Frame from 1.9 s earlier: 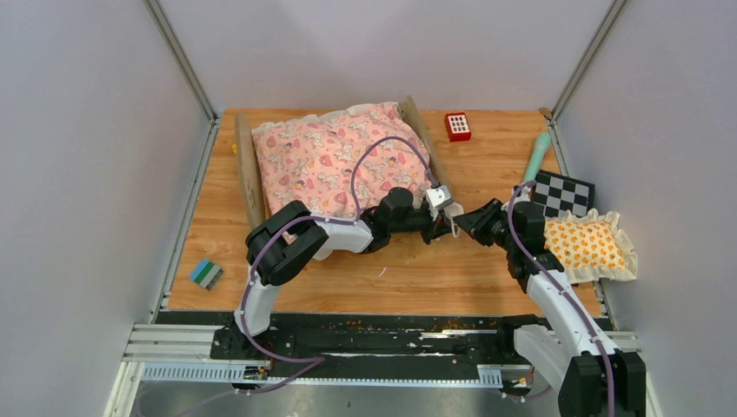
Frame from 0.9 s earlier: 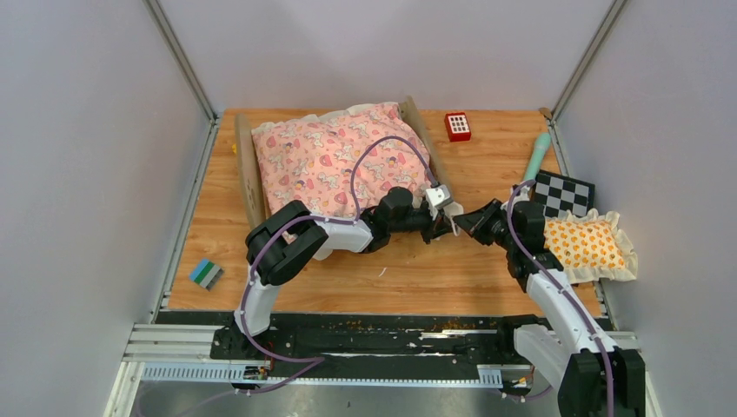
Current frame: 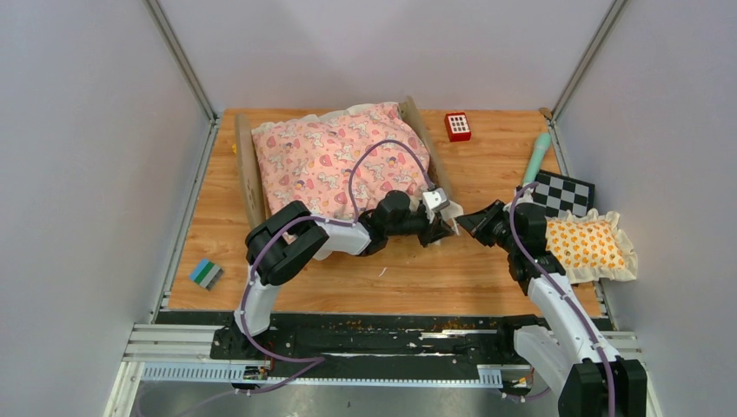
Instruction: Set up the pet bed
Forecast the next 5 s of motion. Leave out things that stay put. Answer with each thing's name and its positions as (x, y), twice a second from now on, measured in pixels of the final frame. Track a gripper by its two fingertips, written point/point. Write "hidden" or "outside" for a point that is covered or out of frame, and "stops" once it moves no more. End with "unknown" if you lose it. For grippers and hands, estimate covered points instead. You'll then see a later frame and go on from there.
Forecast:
robot's left gripper: (453, 231)/(453, 232) (450, 232)/(451, 233) (447, 231)/(449, 235) (444, 230)/(447, 236) (442, 231)/(444, 234) (438, 231)/(438, 231) (427, 237)/(427, 237) (410, 235)/(410, 235) (403, 236)/(403, 236) (393, 239)/(393, 239) (389, 241)/(406, 261)
robot's right gripper: (457, 218)/(458, 219) (458, 219)/(458, 220) (458, 220)/(458, 220) (458, 220)/(458, 220) (458, 220)/(458, 220) (458, 221)/(458, 221) (463, 219)/(464, 220) (469, 217)/(470, 217) (488, 185)/(489, 185) (486, 181)/(487, 181) (492, 169)/(502, 176)

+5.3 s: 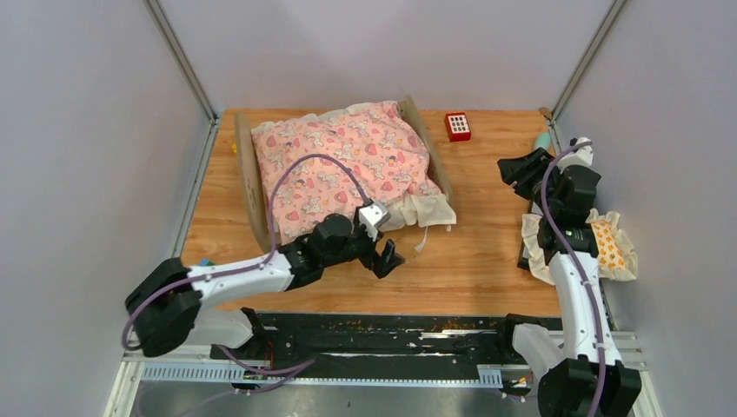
pink patterned cushion with cream frill and ties: (344, 173) (344, 173) (344, 173) (344, 173) (345, 173) (351, 170) (357, 165) stops
robot's left gripper: (384, 236)/(403, 258) (286, 188)/(320, 192) (221, 206)/(259, 201) (213, 215)/(250, 210) (216, 217)/(252, 213) (212, 217)/(249, 214) (259, 203)/(289, 206) (300, 185)/(326, 192) (313, 178)/(332, 184) (315, 175)/(324, 177) (320, 184)/(320, 184)
robot's right gripper: (500, 161)/(512, 168) (399, 188)/(411, 178) (311, 265)/(307, 240) (281, 244)/(273, 220) (290, 236)/(289, 232) (305, 191)/(305, 190) (332, 163)/(333, 163) (347, 153)/(347, 153) stops

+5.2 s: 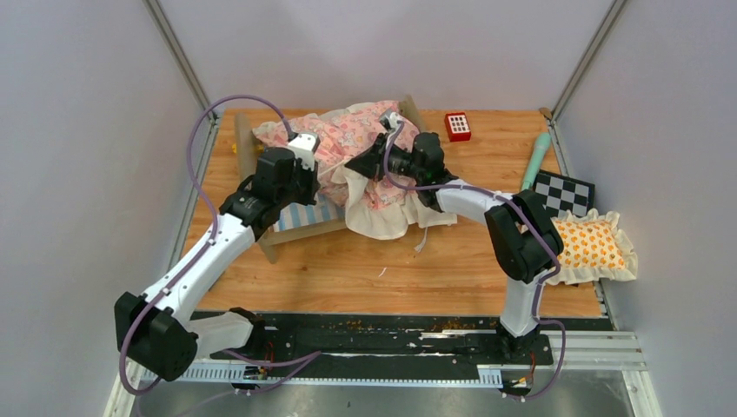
pink patterned cushion with cream frill and ties: (359, 162) (352, 168) (347, 172) stops
robot's left gripper: (317, 185)/(317, 185) (307, 191)/(307, 191) (295, 236)/(301, 238) (258, 244)/(281, 248) (254, 250)/(274, 250) (250, 251)/(269, 249) (246, 247)/(270, 243) (269, 238)/(291, 237) (285, 237)/(304, 238) (291, 242)/(302, 242) (296, 239)/(296, 239)
robot's right gripper: (348, 161)/(348, 161) (336, 186)/(338, 179) (339, 198)/(342, 183) (331, 230)/(334, 217) (310, 263)/(313, 255) (287, 261)/(293, 252) (290, 243)/(294, 238) (295, 224)/(298, 220) stops

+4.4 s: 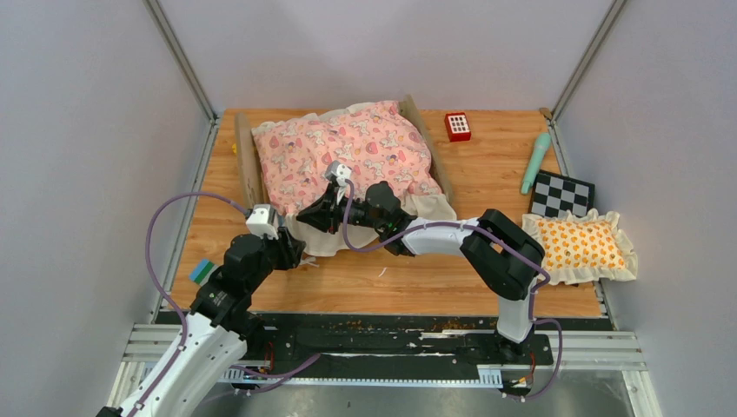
robot's left gripper: (291, 242)/(303, 242) (296, 239)/(296, 239) (293, 234)/(293, 234) (286, 238)/(286, 238) (286, 242)/(286, 242) (287, 242)/(287, 242) (286, 243)/(286, 243) (273, 243)/(294, 243) (259, 248)/(290, 244) (265, 251)/(294, 248) (269, 252)/(293, 242)
robot's right gripper: (297, 216)/(298, 214) (297, 219)/(299, 215) (304, 219)/(306, 214) (309, 230)/(311, 225) (295, 254)/(296, 248) (289, 254)/(289, 250) (292, 258)/(293, 258) (294, 258)/(294, 258) (295, 259)/(295, 259) (295, 261)/(295, 260) (299, 252)/(300, 251)

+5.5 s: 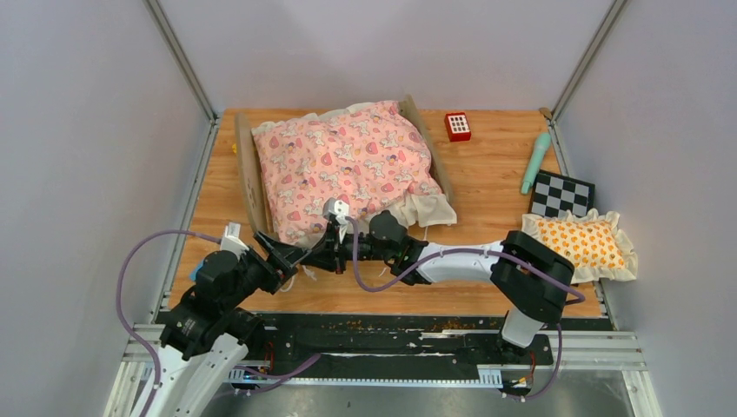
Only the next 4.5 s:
robot's left gripper: (297, 266)/(309, 249) (299, 261)/(307, 248) (296, 251)/(296, 251) (283, 246)/(283, 246) (275, 253)/(275, 253) (272, 254)/(272, 254) (272, 255)/(272, 255) (267, 257)/(267, 257) (271, 259)/(271, 259) (273, 259)/(273, 259)
robot's right gripper: (299, 260)/(299, 259) (300, 272)/(300, 271) (302, 276)/(302, 271) (302, 273)/(303, 265) (300, 245)/(306, 242) (283, 243)/(289, 247) (268, 252)/(274, 258) (264, 250)/(269, 256) (267, 246)/(272, 252) (263, 243)/(267, 249)

